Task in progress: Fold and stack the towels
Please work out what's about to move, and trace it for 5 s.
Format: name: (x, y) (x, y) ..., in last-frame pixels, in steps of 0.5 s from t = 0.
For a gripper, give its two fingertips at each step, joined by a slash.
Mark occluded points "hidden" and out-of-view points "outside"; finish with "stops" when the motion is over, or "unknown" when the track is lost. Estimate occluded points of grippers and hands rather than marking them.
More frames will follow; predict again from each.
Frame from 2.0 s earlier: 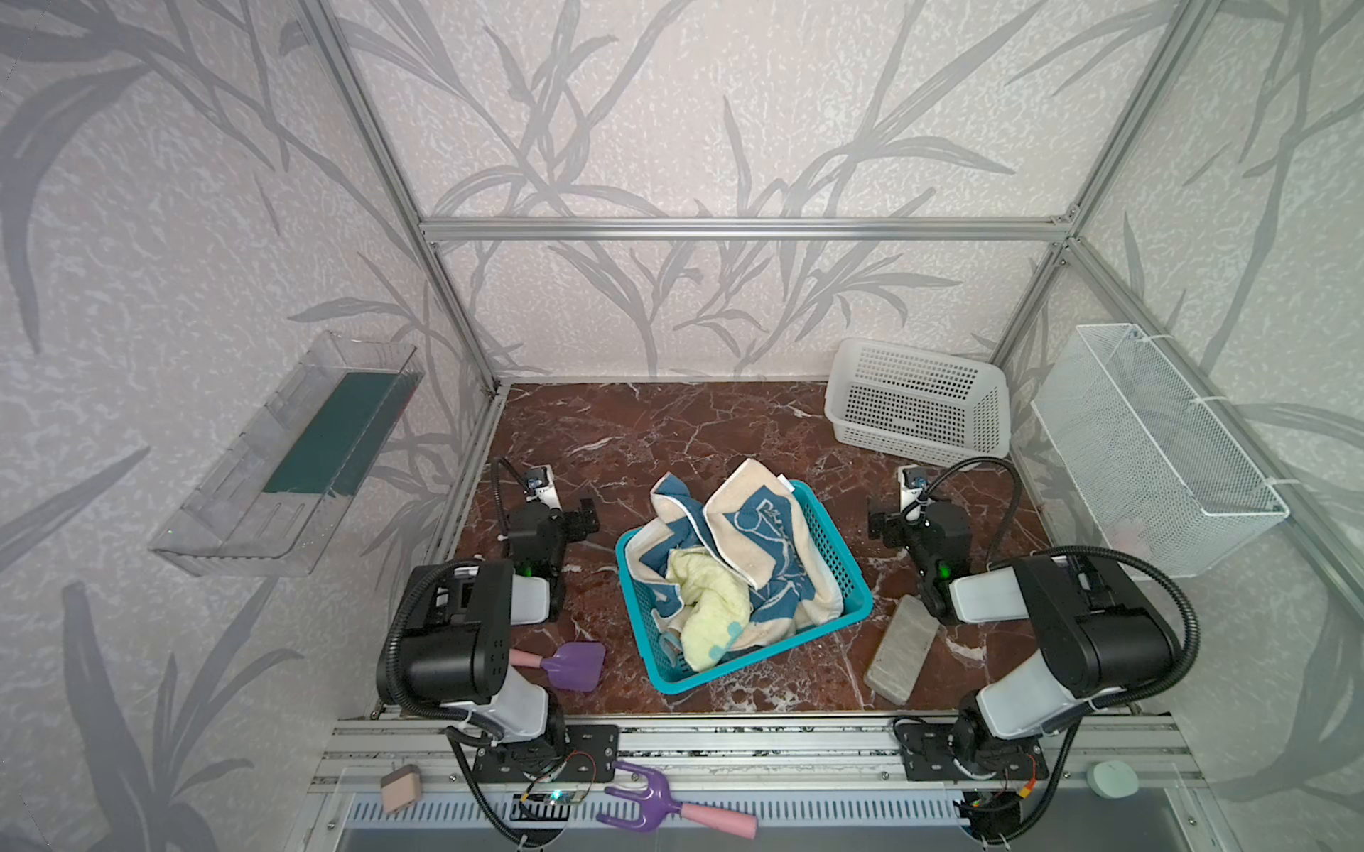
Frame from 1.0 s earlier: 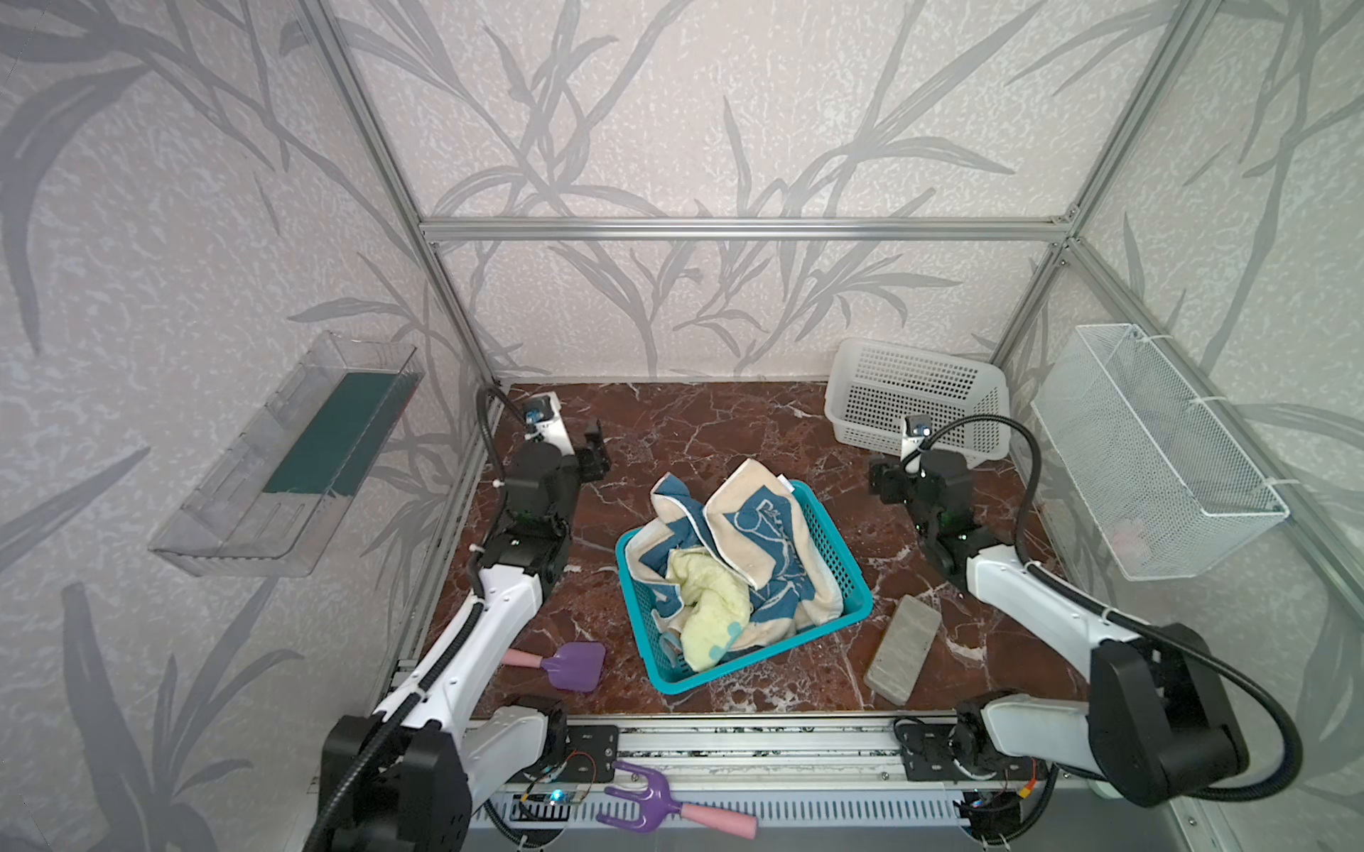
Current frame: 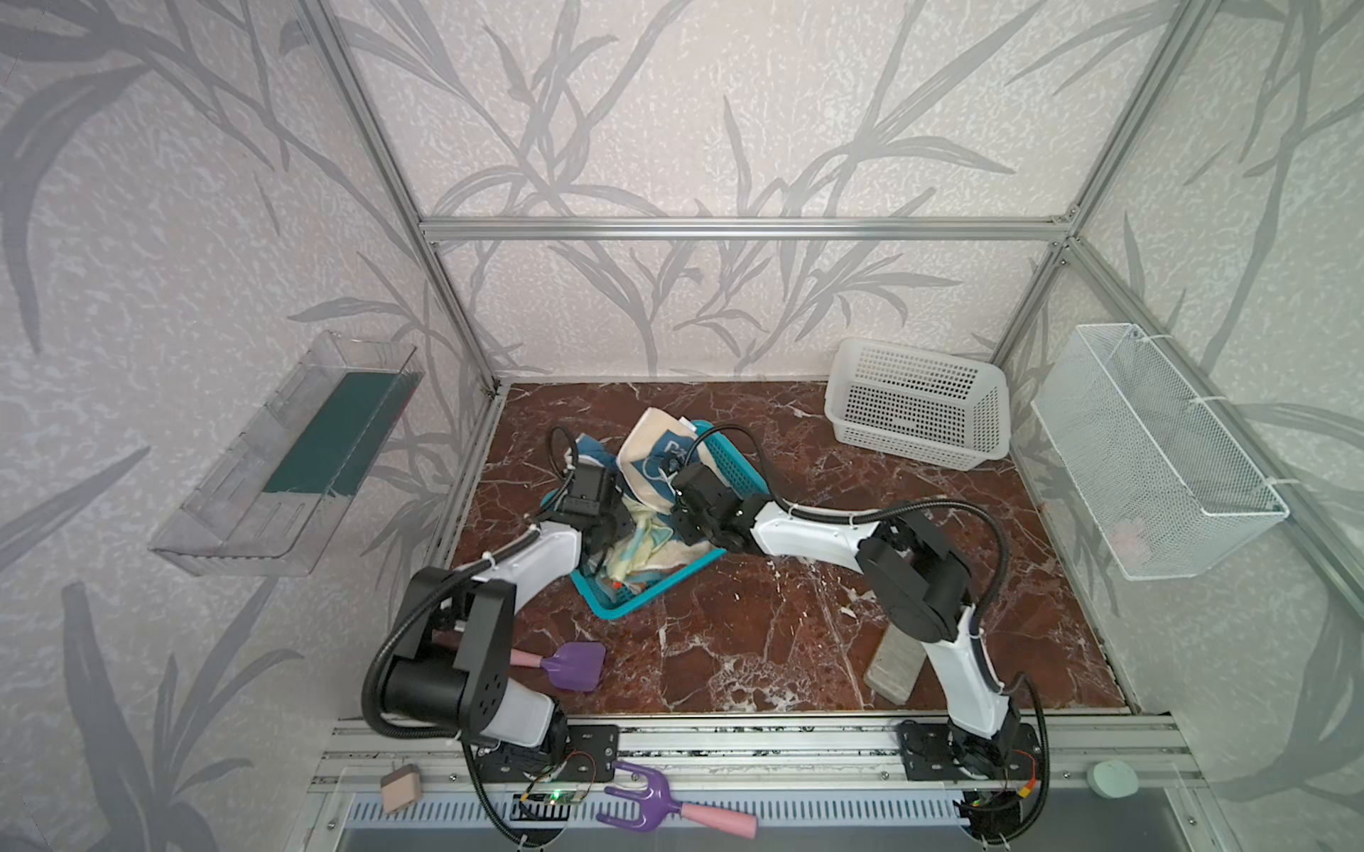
blue and cream Doraemon towel: (656, 477) (605, 425) (609, 422) (606, 422) (603, 406) (734, 321) (764, 396) (786, 482) (768, 506) (737, 503) (731, 501)
teal plastic basket: (654, 522) (594, 450) (589, 444) (588, 443) (588, 443) (588, 443) (572, 438) (556, 432) (539, 425) stops
pale yellow towel: (635, 541) (561, 453) (555, 446) (550, 445) (542, 443) (553, 441) (539, 436) (523, 430) (506, 423) stops
orange patterned towel: hidden hidden hidden hidden (603, 456) (619, 438) (606, 433) (591, 429) (577, 425) stops
robot's left gripper: (604, 528)/(620, 519) (530, 417)/(548, 407) (540, 398)/(563, 389) (618, 429)/(640, 429) (599, 343)/(599, 343) (687, 212)/(687, 212) (728, 444)/(748, 445) (679, 487)/(701, 489) (642, 469)/(666, 470) (704, 514)/(726, 528) (740, 589)/(754, 619)
robot's right gripper: (677, 509)/(691, 499) (605, 430)/(632, 413) (660, 401)/(689, 392) (722, 436)/(752, 430) (750, 426)/(780, 422) (806, 400)/(837, 400) (844, 473)/(878, 473) (867, 533)/(900, 536) (833, 565)/(843, 565) (782, 537)/(807, 538) (839, 511)/(864, 517)

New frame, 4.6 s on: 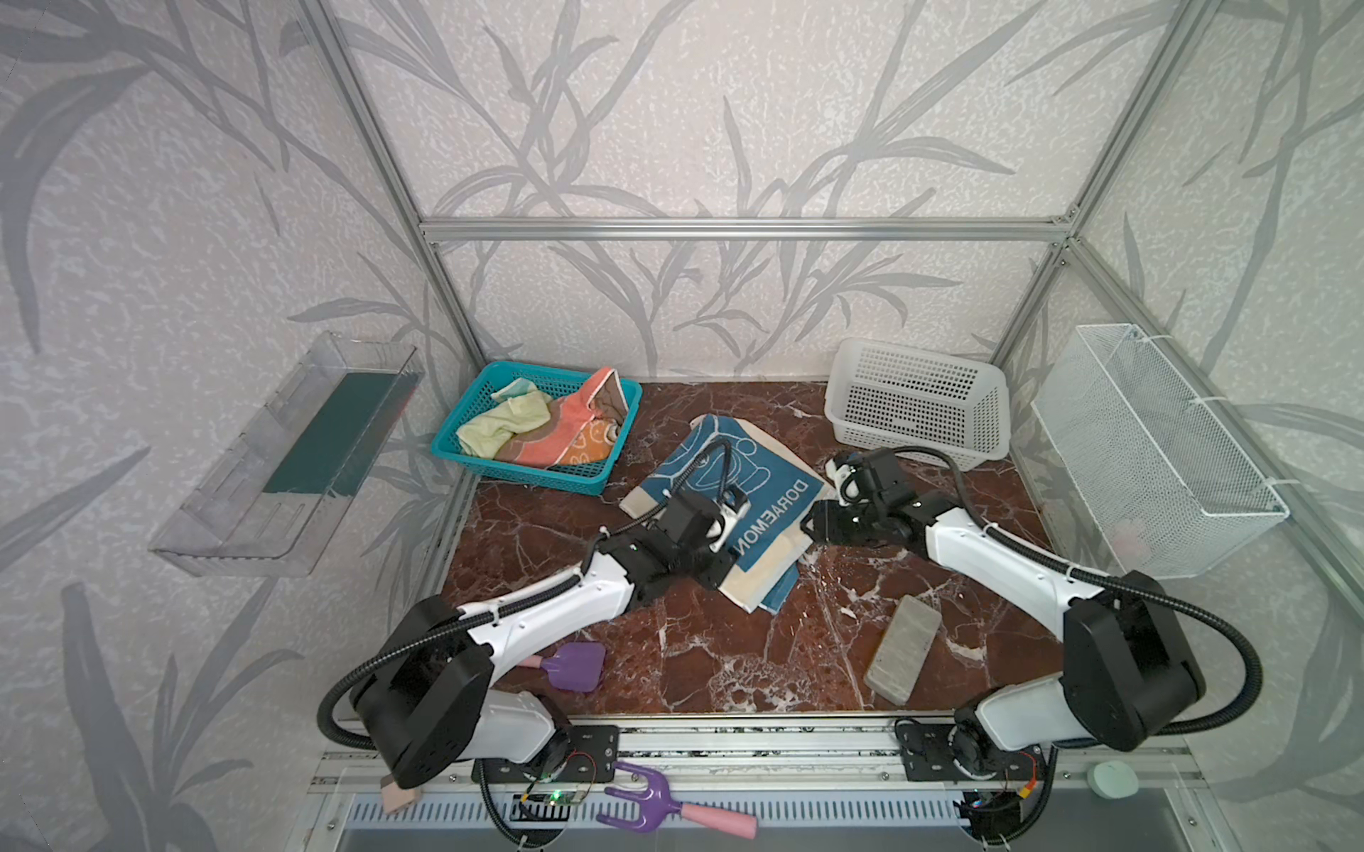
robot's left gripper: (716, 537)/(737, 556) (742, 586)/(757, 616) (738, 586)/(738, 586) (729, 567)/(729, 567) (694, 440)/(694, 440) (694, 569)/(694, 569) (694, 558)/(694, 558) (685, 554)/(685, 554) (664, 531)/(664, 531) (664, 533)/(664, 533) (661, 509)/(661, 509)
robot's right gripper: (801, 526)/(826, 529) (837, 510)/(862, 515) (826, 506)/(847, 512) (828, 505)/(830, 505) (854, 421)/(856, 421) (844, 553)/(845, 553) (824, 533)/(826, 532) (820, 540)/(835, 536) (804, 575)/(821, 550) (798, 573)/(805, 550) (828, 518)/(829, 517)

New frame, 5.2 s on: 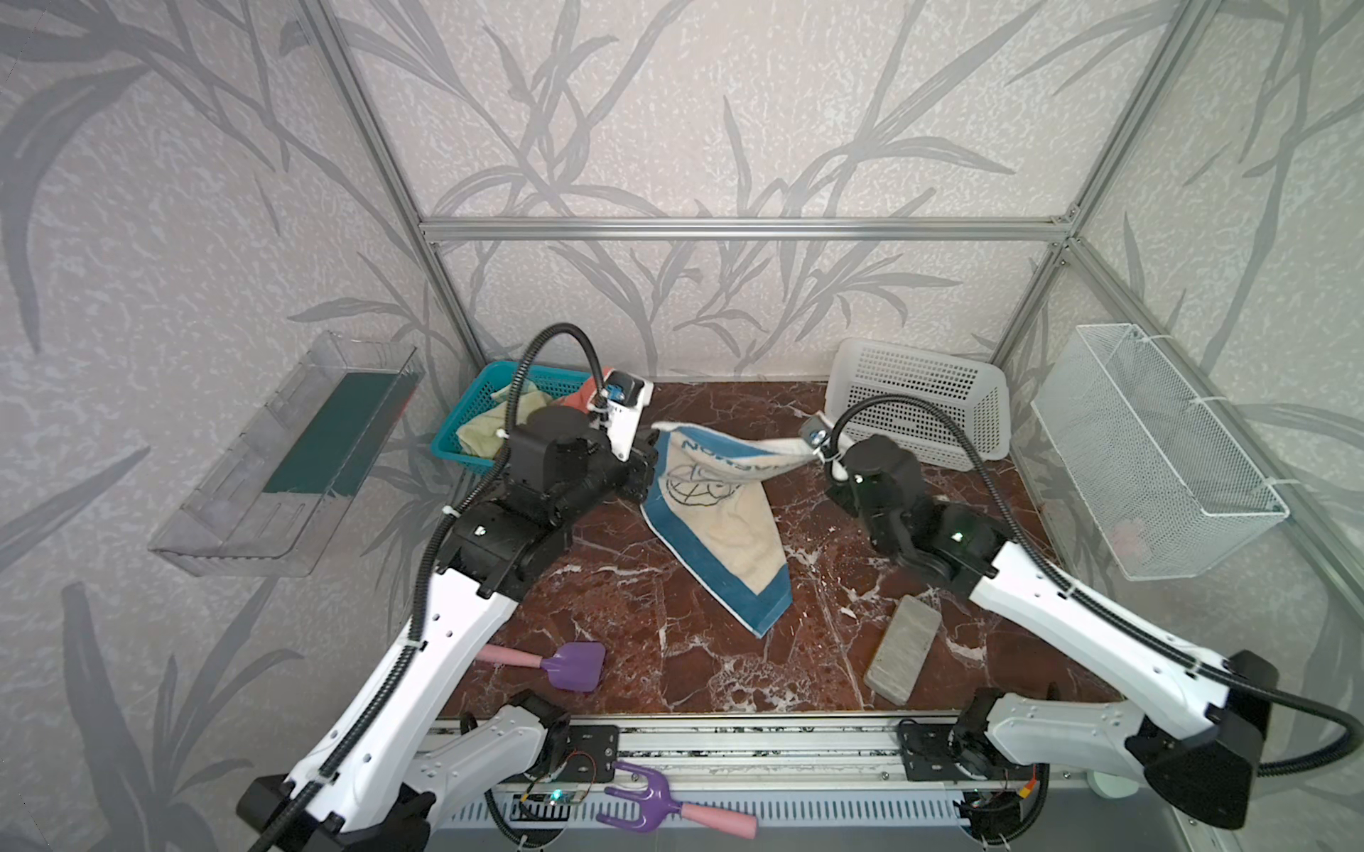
blue and cream Doraemon towel: (725, 509) (724, 387) (789, 425) (776, 401) (789, 341) (770, 405) (752, 469) (742, 481) (737, 495) (737, 523) (738, 527)
robot's left gripper: (658, 431)/(658, 431) (544, 217)/(544, 217) (651, 192)/(651, 192) (669, 223)/(669, 223) (630, 238)/(630, 238) (624, 229)/(624, 229) (635, 245)/(635, 245) (646, 335)/(646, 335) (649, 374)/(649, 374) (659, 485)/(659, 485) (657, 527)/(657, 527)
robot's right gripper: (850, 442)/(851, 441) (950, 230)/(953, 228) (976, 190)/(979, 188) (890, 254)/(891, 253) (982, 263)/(984, 262) (983, 258)/(985, 257) (866, 270)/(867, 269) (811, 342)/(812, 342) (814, 376)/(815, 376) (822, 499)/(823, 499) (811, 506)/(812, 506)

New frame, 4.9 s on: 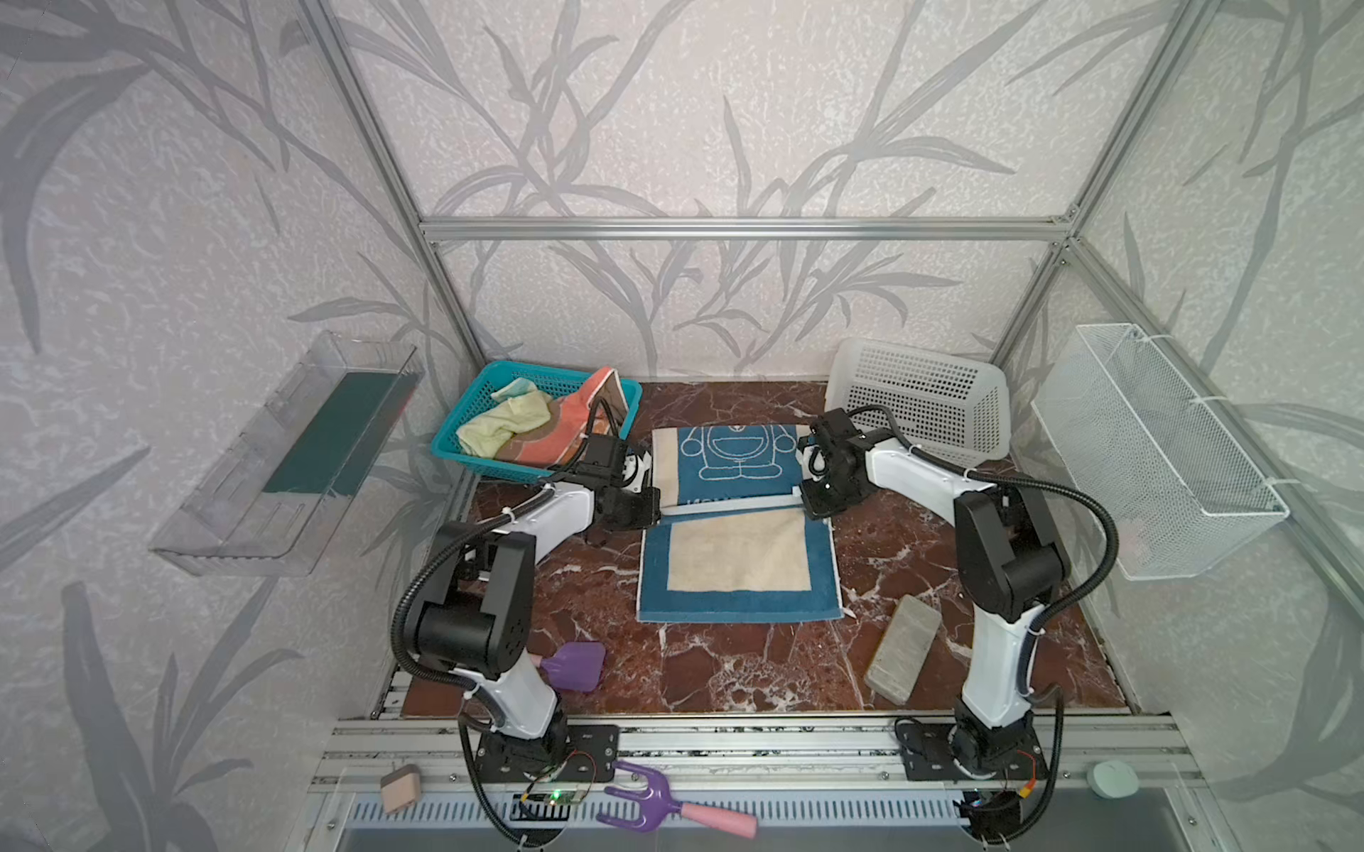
blue and cream Doraemon towel: (737, 526) (742, 530) (740, 543) (740, 530) (741, 530) (740, 539) (742, 545) (744, 550) (744, 554) (745, 543) (742, 520)
robot's left gripper: (656, 515)/(656, 515) (654, 480)/(654, 480) (655, 559)/(655, 559) (658, 513)/(658, 513) (656, 556)/(656, 556) (657, 560)/(657, 560) (658, 561)/(658, 561) (661, 576)/(661, 576) (655, 587)/(655, 587) (665, 588)/(665, 588) (651, 536)/(651, 536)
robot's right gripper: (813, 512)/(814, 511) (818, 477)/(819, 476) (820, 550)/(821, 550) (815, 509)/(816, 509) (823, 547)/(824, 547) (824, 557)/(825, 557) (835, 557)/(836, 557) (835, 570)/(836, 570) (838, 583)/(840, 582) (830, 592)/(831, 591) (825, 552)/(827, 552)

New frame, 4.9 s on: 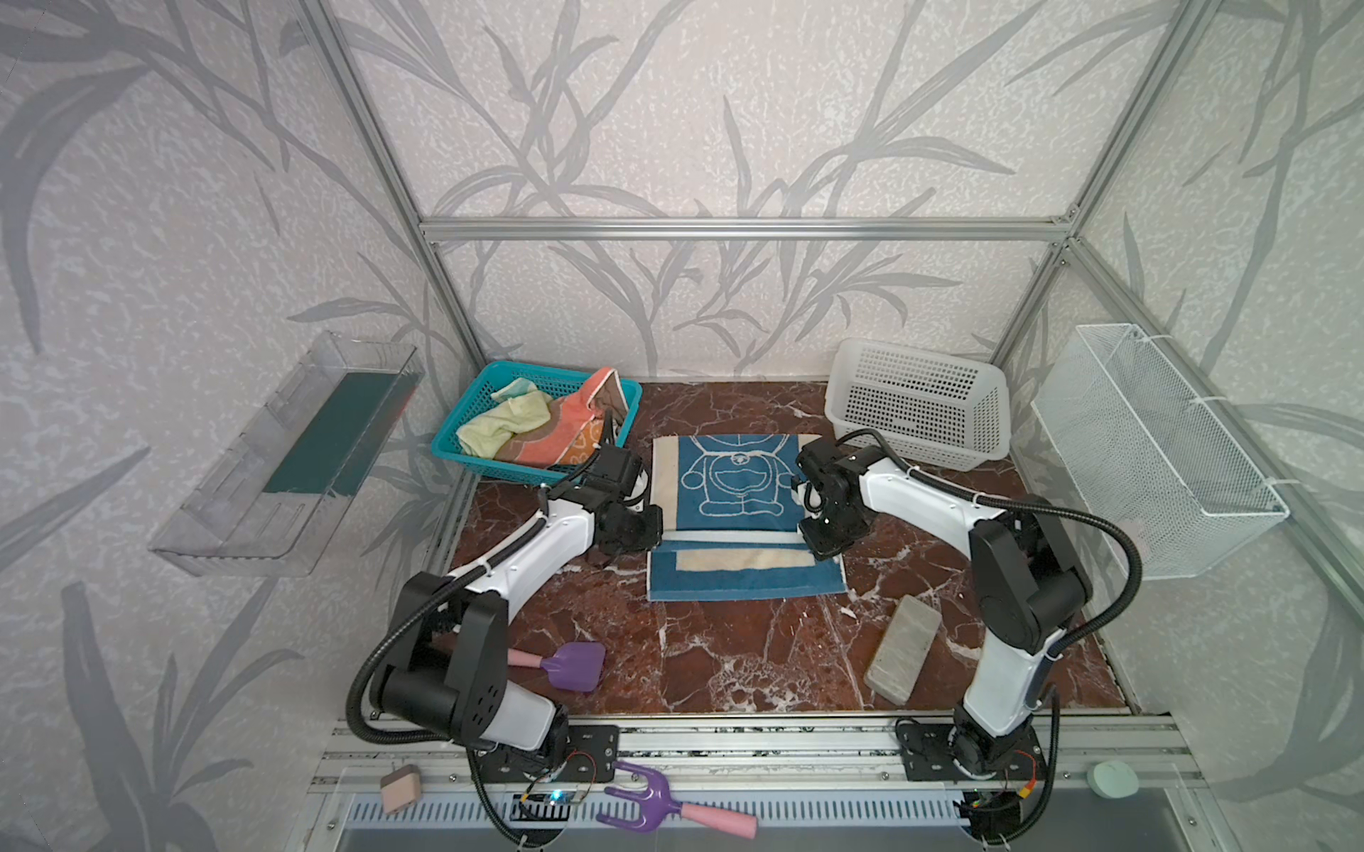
blue and cream Doraemon towel: (742, 518) (742, 539) (742, 539) (742, 539) (742, 539) (742, 539) (738, 543) (737, 545) (740, 550) (750, 571) (750, 571)
robot's left gripper: (652, 540)/(652, 540) (654, 588)/(654, 588) (647, 598)/(659, 595) (632, 620)/(651, 612) (626, 622)/(646, 611) (649, 613)/(660, 606) (653, 615)/(653, 615) (641, 621)/(657, 611) (676, 623)/(690, 620) (655, 630)/(675, 624) (670, 480)/(690, 475)
robot's right gripper: (824, 555)/(825, 555) (828, 588)/(829, 588) (842, 592)/(861, 583) (843, 588)/(859, 585) (840, 604)/(853, 603) (838, 604)/(850, 604) (849, 598)/(850, 598) (841, 585)/(850, 583) (814, 613)/(818, 612) (823, 606)/(831, 603) (840, 496)/(860, 499)

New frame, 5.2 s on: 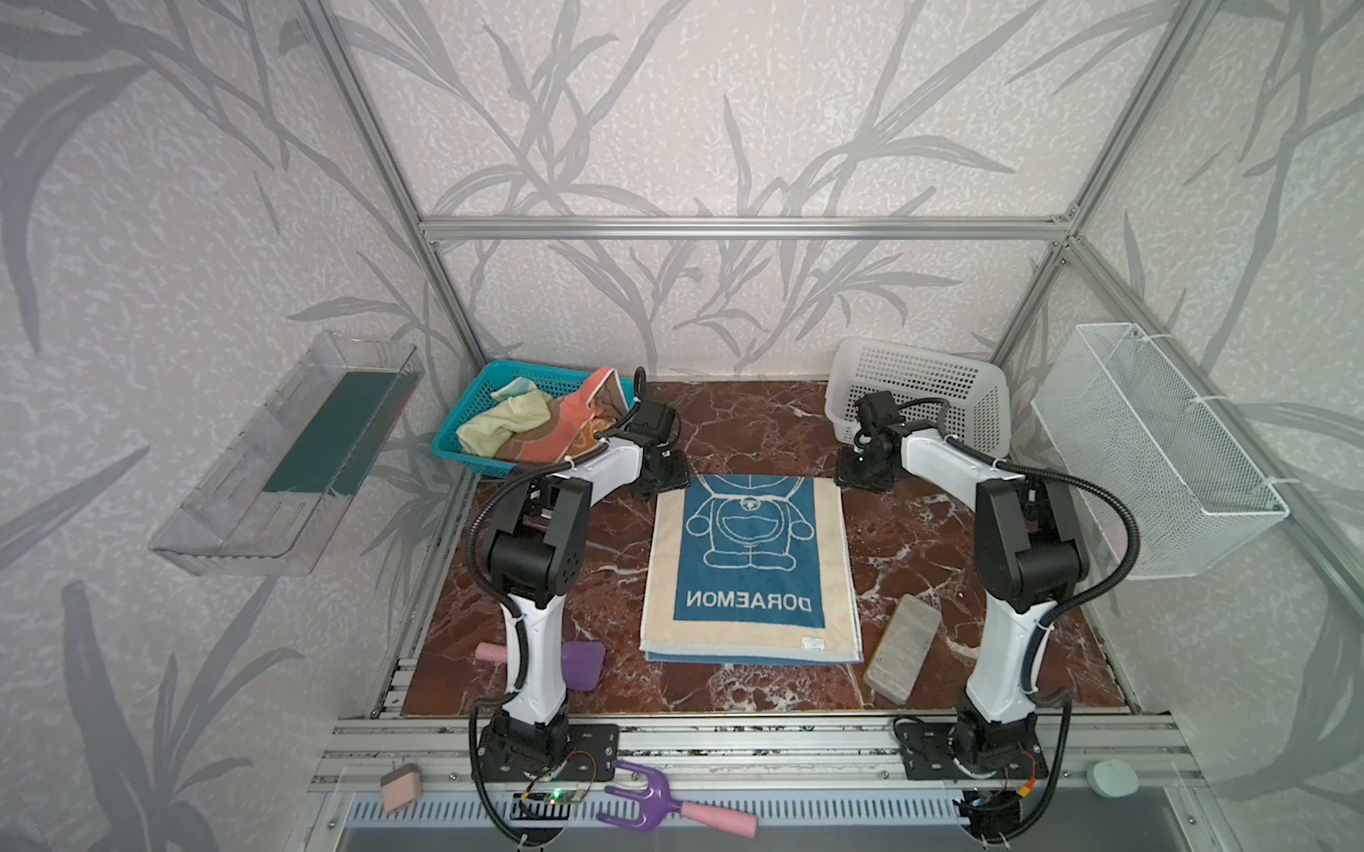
robot's left gripper: (662, 483)/(684, 478) (661, 477)/(678, 472) (664, 477)/(680, 473) (665, 478)/(681, 473) (670, 480)/(677, 478) (673, 478)/(673, 478) (675, 451)/(675, 451) (665, 526)/(665, 526) (661, 523)/(661, 523) (629, 564)/(647, 557) (648, 593)/(665, 581)
robot's right gripper: (834, 480)/(853, 484) (826, 466)/(844, 470) (826, 474)/(845, 475) (831, 488)/(843, 489) (828, 483)/(839, 485) (828, 480)/(829, 480) (833, 453)/(834, 453) (842, 513)/(843, 513) (852, 526)/(852, 526) (852, 592)/(853, 592) (852, 595)/(853, 595)

